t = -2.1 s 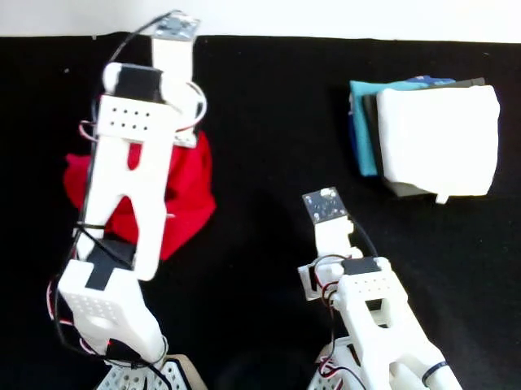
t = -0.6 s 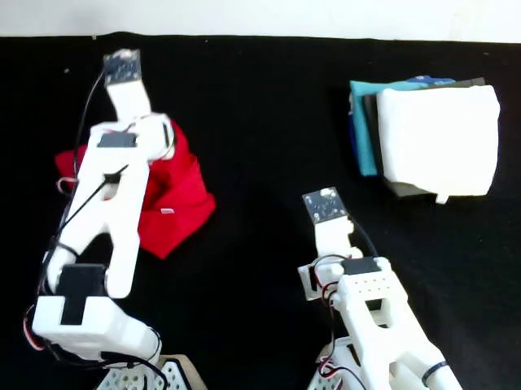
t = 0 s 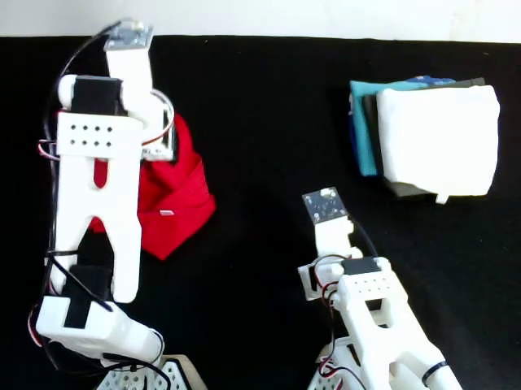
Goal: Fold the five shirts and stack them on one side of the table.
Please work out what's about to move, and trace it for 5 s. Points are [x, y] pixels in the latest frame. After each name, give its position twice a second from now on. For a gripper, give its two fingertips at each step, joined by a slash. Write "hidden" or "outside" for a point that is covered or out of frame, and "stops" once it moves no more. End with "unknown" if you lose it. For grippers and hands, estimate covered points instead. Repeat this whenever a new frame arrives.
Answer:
red T-shirt: [142, 180] [142, 180] [141, 180] [135, 181] [121, 187] [101, 208] [99, 209] [99, 206] [151, 152] [184, 122] [200, 147]
left gripper: [134, 175]/[156, 173] [129, 213]/[155, 212] [132, 217]/[150, 216] [116, 216]/[122, 214] [60, 229]/[66, 225] [19, 270]/[24, 265] [19, 271]/[24, 266] [22, 265]/[27, 260] [44, 169]/[49, 164] [23, 98]/[30, 95] [49, 137]/[55, 134]
right gripper: [323, 274]/[330, 272] [323, 274]/[330, 272] [323, 274]/[330, 272] [323, 266]/[330, 264] [307, 217]/[316, 215] [217, 162]/[235, 152] [135, 199]/[155, 180] [161, 184]/[167, 179] [257, 86]/[265, 83] [315, 27]/[324, 25] [287, 26]/[296, 23]

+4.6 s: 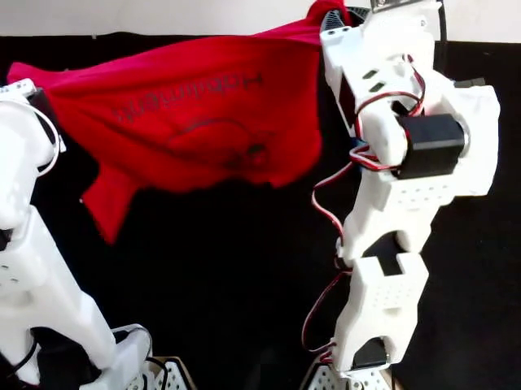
red T-shirt: [192, 114] [202, 159] [194, 185] [165, 191] [161, 197] [159, 198] [169, 186] [182, 171] [202, 148] [235, 127] [232, 161]
left gripper: [18, 79]/[24, 76] [60, 158]/[66, 154] [67, 210]/[72, 205] [32, 230]/[36, 225] [21, 230]/[25, 225] [15, 222]/[19, 217] [34, 222]/[39, 218] [56, 224]/[62, 220] [78, 214]/[84, 210] [96, 188]/[103, 185] [104, 211]/[111, 208]
right gripper: [331, 11]/[340, 10] [271, 31]/[280, 28] [204, 58]/[213, 53] [128, 94]/[139, 86] [146, 132]/[169, 116] [170, 168]/[194, 152] [203, 157]/[221, 146] [237, 139]/[249, 133] [276, 106]/[283, 103] [314, 56]/[323, 53] [304, 84]/[312, 81]

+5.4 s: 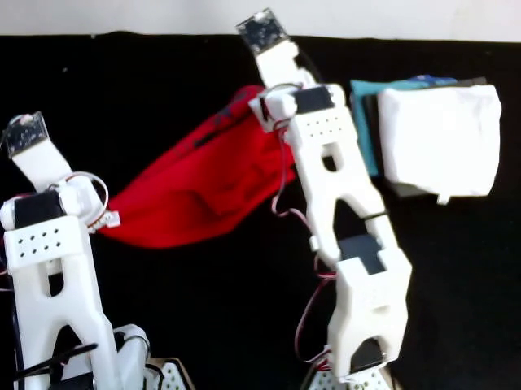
red T-shirt: [212, 174] [207, 175] [202, 176] [199, 177] [199, 178] [199, 179] [202, 176] [203, 175] [203, 175] [203, 175] [204, 146]
left gripper: [92, 226]/[98, 222] [80, 228]/[86, 224] [69, 230]/[75, 226] [62, 231]/[68, 227] [62, 231]/[68, 227] [62, 231]/[68, 227] [64, 228]/[70, 223] [65, 226]/[71, 222] [65, 226]/[71, 222] [86, 245]/[92, 241] [55, 164]/[62, 161]
right gripper: [266, 115]/[274, 111] [244, 154]/[257, 147] [222, 194]/[240, 182] [208, 219]/[228, 205] [205, 223]/[226, 208] [206, 217]/[222, 205] [212, 196]/[220, 191] [213, 192]/[220, 188] [213, 192]/[220, 188] [237, 124]/[244, 119] [277, 66]/[286, 63]

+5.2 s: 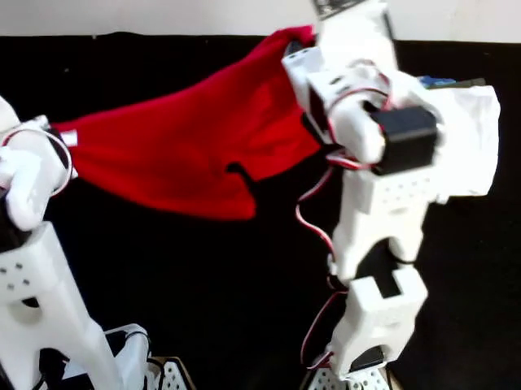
red T-shirt: [205, 134] [201, 130] [240, 172] [252, 185] [219, 168] [210, 160] [203, 155] [200, 155] [200, 161] [204, 167] [212, 174]
left gripper: [42, 132]/[50, 128] [3, 116]/[11, 112] [0, 119]/[7, 115] [0, 153]/[0, 149] [46, 115]/[54, 111] [64, 114]/[72, 111] [79, 115]/[86, 112] [75, 116]/[81, 113] [73, 119]/[80, 116] [80, 135]/[86, 132] [84, 161]/[91, 158]
right gripper: [293, 43]/[302, 40] [359, 8]/[372, 10] [409, 29]/[426, 29] [445, 65]/[462, 63] [330, 4]/[341, 4] [306, 31]/[315, 30] [282, 58]/[290, 56] [265, 55]/[277, 51] [257, 95]/[274, 90] [273, 119]/[283, 116] [289, 115]/[296, 114]

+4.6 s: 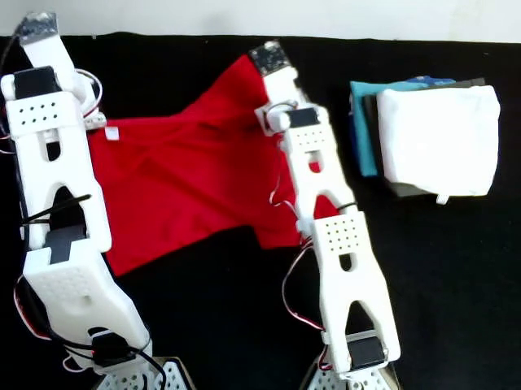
red T-shirt: [205, 168] [214, 175] [221, 180] [225, 186] [228, 190] [223, 193] [215, 196] [212, 194] [209, 191] [205, 189] [203, 187]
left gripper: [81, 138]/[88, 136] [85, 167]/[91, 164] [94, 197]/[100, 194] [100, 223]/[106, 221] [102, 238]/[113, 235] [86, 227]/[110, 220] [71, 215]/[100, 208] [86, 197]/[98, 194] [81, 186]/[88, 183] [71, 177]/[77, 174] [60, 184]/[73, 179]
right gripper: [277, 122]/[286, 119] [292, 114]/[299, 112] [305, 116]/[312, 115] [317, 158]/[323, 156] [324, 194]/[332, 193] [323, 209]/[336, 207] [309, 181]/[329, 176] [277, 143]/[294, 136] [280, 134]/[294, 128] [293, 130]/[302, 126] [303, 120]/[314, 117]

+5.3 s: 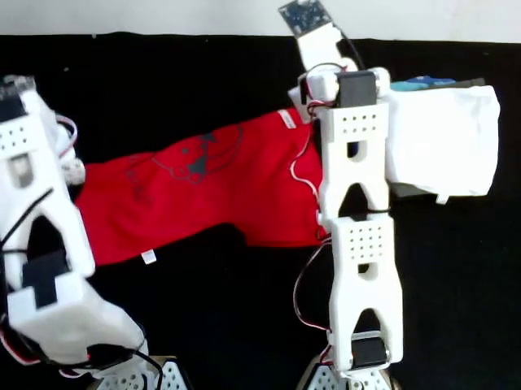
red T-shirt: [203, 187] [203, 187] [203, 187] [203, 187] [203, 187] [204, 188] [204, 188] [202, 186] [195, 182] [189, 178] [189, 176]
left gripper: [55, 201]/[77, 194] [65, 238]/[90, 228] [65, 225]/[87, 216] [73, 223]/[93, 214] [96, 236]/[110, 231] [100, 239]/[114, 234] stops
right gripper: [306, 109]/[322, 106] [284, 161]/[304, 156] [292, 221]/[312, 212] [291, 255]/[311, 244] [276, 250]/[297, 237] [279, 250]/[298, 238] [287, 249]/[301, 239] [287, 235]/[294, 230] [282, 193]/[288, 189] [276, 152]/[282, 149] [282, 132]/[290, 129]

